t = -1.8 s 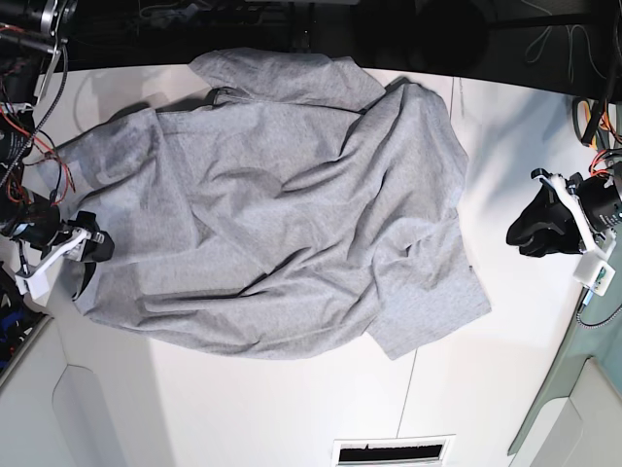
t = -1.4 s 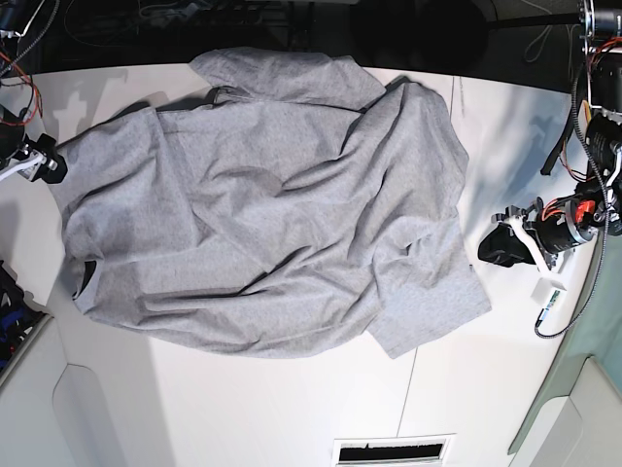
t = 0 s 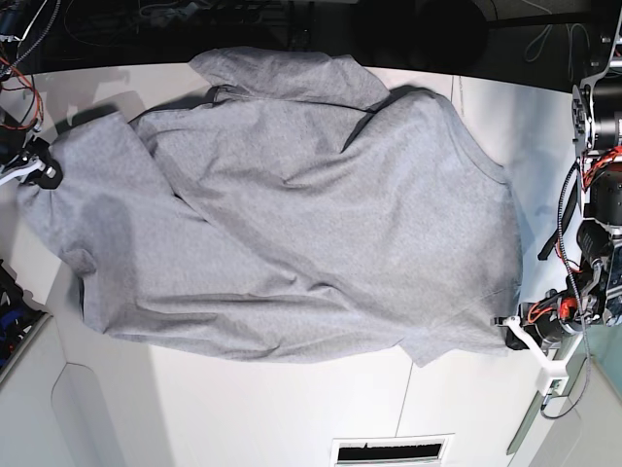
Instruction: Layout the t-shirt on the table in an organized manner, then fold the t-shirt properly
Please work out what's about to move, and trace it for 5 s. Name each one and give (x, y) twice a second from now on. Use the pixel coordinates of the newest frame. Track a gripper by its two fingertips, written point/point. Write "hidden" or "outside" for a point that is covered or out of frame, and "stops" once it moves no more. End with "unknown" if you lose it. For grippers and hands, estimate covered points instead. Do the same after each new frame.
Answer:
grey t-shirt: (284, 214) (268, 218) (271, 215) (272, 214) (272, 214) (276, 229) (276, 242) (279, 240) (281, 239) (282, 239) (284, 232)
robot's left gripper: (505, 340)/(504, 340) (476, 382)/(475, 382) (446, 359)/(431, 351) (431, 251)/(418, 236) (366, 122)/(365, 119) (398, 154)/(395, 152) (452, 264)/(450, 263) (369, 288)/(367, 287) (386, 308)/(384, 308) (383, 222)/(382, 221) (406, 259)/(404, 258)
robot's right gripper: (62, 187)/(61, 187) (21, 201)/(20, 201) (36, 209)/(22, 201) (40, 222)/(26, 217) (79, 242)/(79, 242) (71, 252)/(71, 252) (93, 190)/(93, 190) (167, 134)/(167, 134) (143, 216)/(143, 216) (142, 274)/(142, 274) (144, 203)/(144, 203)

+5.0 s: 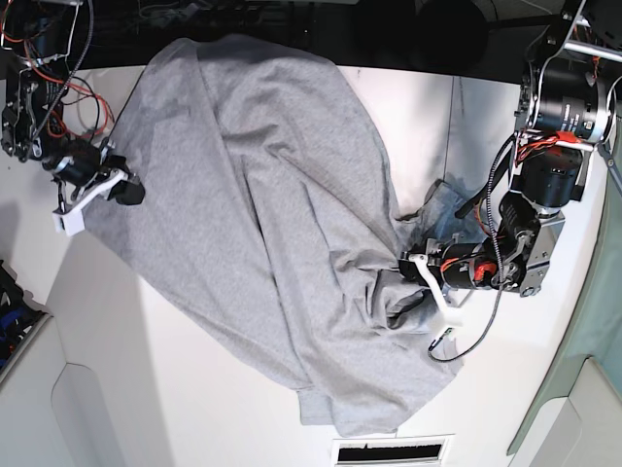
grey t-shirt: (284, 232) (294, 233) (293, 233) (291, 233) (296, 230) (322, 227) (327, 233) (327, 232) (326, 232) (321, 230) (313, 224)
robot's left gripper: (406, 259)/(404, 258) (325, 259)/(324, 258) (339, 246)/(338, 245) (257, 144)/(255, 143) (331, 161)/(330, 160) (380, 241)/(378, 239) (370, 259)/(368, 258) (409, 209)/(408, 207) (414, 166)/(412, 165) (491, 253)/(489, 252) (465, 284)/(454, 280)
robot's right gripper: (144, 203)/(144, 203) (205, 176)/(205, 176) (194, 280)/(194, 280) (223, 294)/(223, 294) (180, 258)/(180, 258) (230, 169)/(230, 169) (270, 201)/(270, 201) (243, 315)/(243, 315) (231, 270)/(231, 270) (199, 197)/(199, 197) (132, 199)/(132, 199)

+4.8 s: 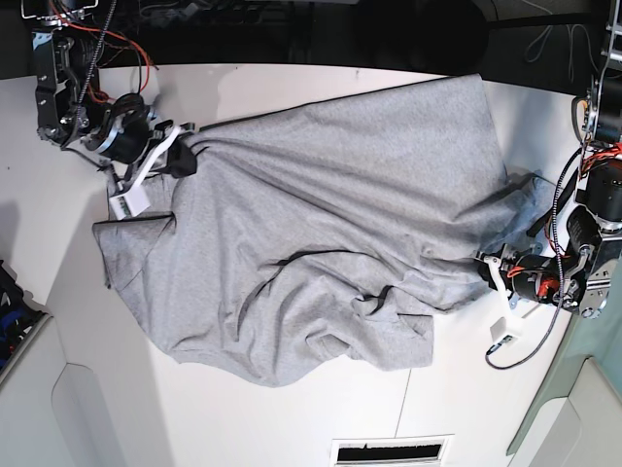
grey t-shirt: (313, 224) (313, 224) (313, 223) (305, 219) (283, 211) (275, 202) stops
robot's left gripper: (483, 269)/(479, 267) (467, 283)/(457, 277) (454, 221)/(444, 213) (471, 196)/(462, 190) (484, 199)/(474, 193) (504, 222)/(494, 215) (486, 229)/(486, 229) (484, 303)/(483, 303) (483, 305)/(483, 305) (506, 228)/(505, 228) (482, 273)/(482, 273)
robot's right gripper: (198, 175)/(198, 175) (105, 194)/(89, 190) (124, 212)/(111, 205) (110, 197)/(109, 196) (58, 124)/(57, 124) (59, 180)/(44, 177) (117, 187)/(117, 187) (119, 168)/(119, 168) stops

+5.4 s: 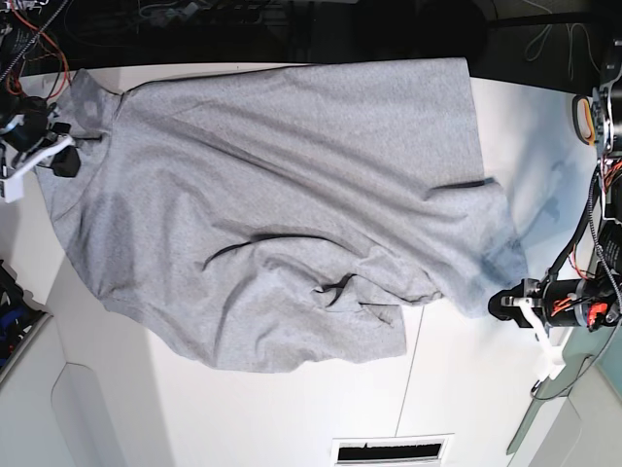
robot's left gripper: (489, 309)/(486, 309) (503, 198)/(496, 189) (444, 100)/(437, 88) (482, 105)/(467, 94) (476, 86)/(457, 78) (470, 85)/(452, 78) (473, 105)/(455, 99) (433, 88)/(415, 79) (456, 84)/(454, 83) (459, 83)/(457, 82) (473, 116)/(471, 115)
robot's right gripper: (80, 177)/(80, 177) (15, 179)/(0, 176) (17, 171)/outside (41, 164)/(23, 158) (62, 170)/(45, 162) (63, 169)/(46, 161) (64, 169)/(47, 161) (64, 169)/(48, 161) (44, 152)/(43, 152) outside outside

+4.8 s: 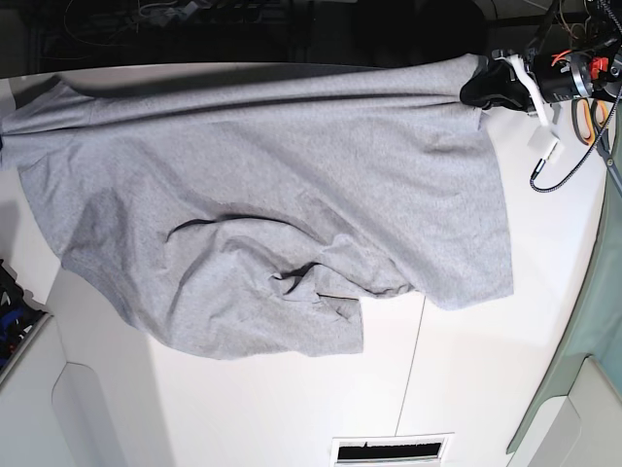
grey t-shirt: (267, 195) (282, 213) (292, 222) (292, 194) (298, 179) (308, 186) (318, 197) stops
robot's left gripper: (466, 98)/(464, 97) (481, 139)/(479, 138) (482, 131)/(481, 131) (463, 58)/(461, 57) (451, 11)/(449, 9) (459, 41)/(457, 40) (473, 80)/(471, 79) (479, 75)/(465, 70) (523, 91)/(511, 90) (507, 55)/(486, 55) (514, 119)/(505, 119)
robot's right gripper: outside (16, 227)/(16, 226) (51, 226)/(51, 226) (12, 212)/(11, 212) (12, 218)/(12, 218) (36, 259)/(35, 258) (83, 263)/(82, 263) (77, 233)/(59, 227) (44, 233)/(19, 216) (72, 225)/(52, 205) (83, 234)/(62, 214)

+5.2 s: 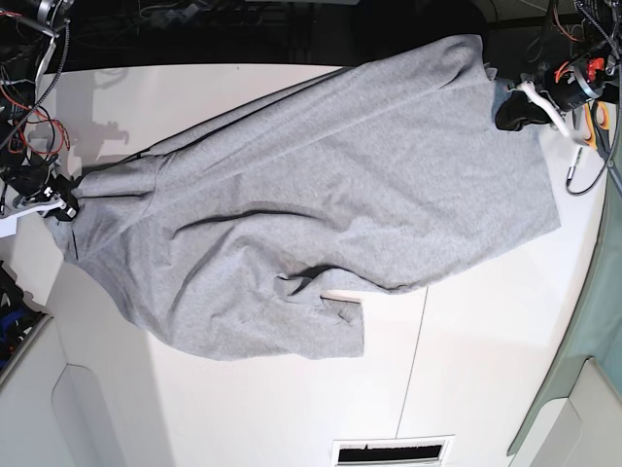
grey t-shirt: (319, 197) (308, 213) (302, 221) (299, 224) (299, 224) (299, 224) (296, 224) (255, 248) (260, 239) (264, 235) (264, 235)
robot's left gripper: (497, 127)/(494, 127) (482, 172)/(480, 173) (476, 213)/(474, 213) (525, 187)/(515, 187) (537, 121)/(524, 126) (506, 129)/(491, 134) (475, 128)/(473, 128) (461, 203)/(458, 203) (478, 167)/(476, 167) (509, 169)/(500, 169) (512, 229)/(503, 227)
robot's right gripper: (76, 224)/(70, 219) (79, 224)/(78, 223) (80, 223)/(77, 222) (60, 225)/(44, 210) (63, 224)/(42, 206) (87, 228)/(67, 210) (76, 221)/(75, 220) (42, 197)/(41, 196) (42, 161)/(42, 159) (28, 186)/(19, 175) (15, 290)/(3, 281)

